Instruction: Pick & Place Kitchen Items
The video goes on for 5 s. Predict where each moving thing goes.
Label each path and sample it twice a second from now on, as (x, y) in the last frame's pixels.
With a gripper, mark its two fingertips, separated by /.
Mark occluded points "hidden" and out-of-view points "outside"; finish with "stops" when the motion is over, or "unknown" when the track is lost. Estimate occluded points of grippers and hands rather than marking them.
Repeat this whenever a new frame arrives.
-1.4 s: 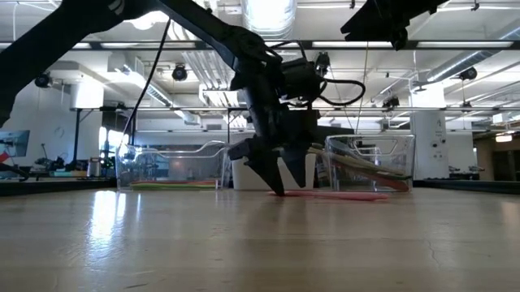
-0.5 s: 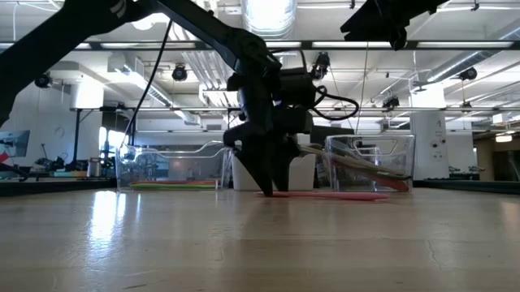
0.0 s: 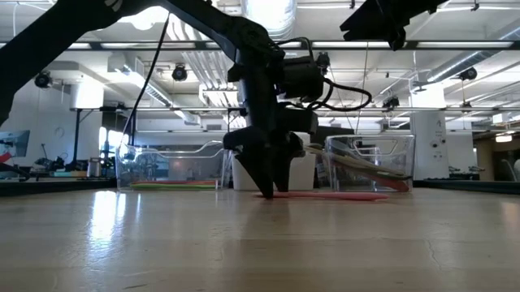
pink spatula: (322, 195) (320, 196) (318, 197) (316, 197) (316, 197) (316, 196) (315, 193) (313, 191) (305, 190) (296, 190) (289, 189)
robot's left gripper: (270, 222)/(255, 227) (264, 223)/(255, 226) (248, 224)/(247, 224) (255, 217)/(250, 217) (283, 194)/(263, 196) (269, 209)/(243, 210) (256, 221)/(231, 221) (250, 221)/(243, 222) (253, 196)/(247, 195) (246, 168)/(244, 167) (243, 171)/(240, 171)
robot's right gripper: (341, 31)/(344, 38) (340, 28)/(343, 37) (340, 28)/(343, 36) (340, 27)/(342, 35) (340, 27)/(343, 36) (343, 33)/(345, 40) (343, 32)/(345, 40) (342, 30)/(344, 38) (340, 25)/(342, 33) (341, 20)/(342, 29) (370, 39)/(370, 49)

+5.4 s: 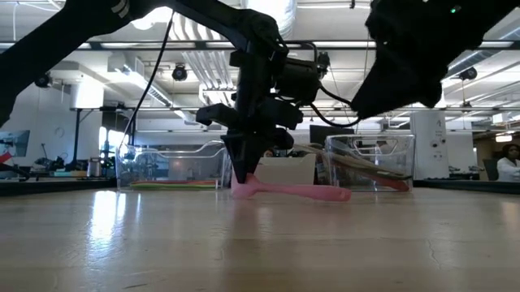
pink spatula: (289, 188) (290, 187) (292, 187) (294, 180) (299, 173) (346, 160) (332, 102) (318, 44) (291, 20) (270, 14) (266, 13)
robot's left gripper: (243, 171)/(242, 171) (245, 171)/(243, 171) (245, 171)/(244, 170) (245, 166)/(244, 166) (251, 157)/(243, 155) (229, 135)/(223, 131) (232, 93)/(232, 90) (201, 17)/(200, 6) outside outside outside
robot's right gripper: (353, 106)/(359, 113) (315, 149)/(329, 158) (300, 185)/(314, 189) (291, 199)/(299, 200) (305, 190)/(306, 190) (351, 178)/(351, 178) (360, 84)/(361, 84) (301, 18)/(302, 19) (250, 11)/(251, 11) (231, 4)/(232, 5) (228, 3)/(228, 3)

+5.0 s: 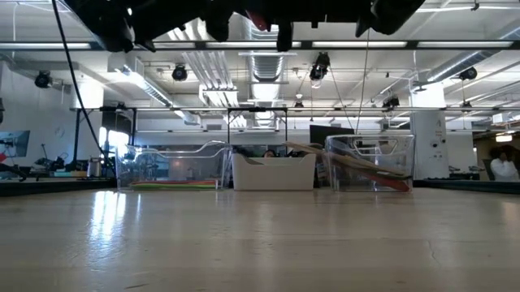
pink spatula: (266, 13) (262, 17) (237, 26) (205, 42) (196, 77) (187, 113) (178, 140) (171, 164) (170, 177) stops
robot's left gripper: outside outside outside (225, 31)/(225, 31) (203, 70)/(203, 70) (195, 121)/(195, 121) (187, 144)/(187, 144) (178, 169)/(178, 169) (177, 177)/(177, 177) (179, 146)/(179, 146) (205, 73)/(205, 68)
robot's right gripper: (228, 3)/(228, 3) (227, 11)/(227, 12) outside/(251, 5) (307, 29)/(310, 42) (311, 42)/(314, 50) (315, 48)/(317, 54) (319, 59)/(321, 65) (316, 59)/(318, 64) (316, 58)/(318, 65) (316, 57)/(317, 61) (316, 51)/(316, 53)

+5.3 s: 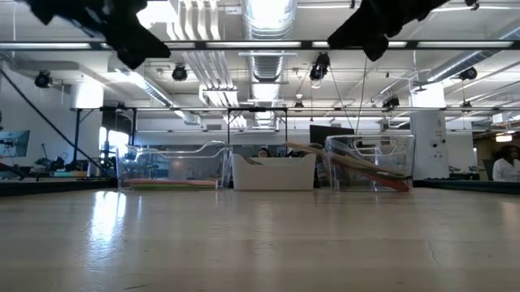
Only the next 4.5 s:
robot's left gripper: (174, 45)/(172, 41) (157, 43)/(157, 43) (153, 66)/(153, 66) (150, 72)/(150, 71) (132, 57)/(132, 56) (133, 60)/(132, 60) stops
robot's right gripper: (327, 47)/(327, 48) (372, 32)/(371, 32) (401, 52)/(401, 52) (404, 95)/(404, 95) (408, 89)/(408, 90) (411, 64)/(411, 64) (411, 70)/(410, 70) stops

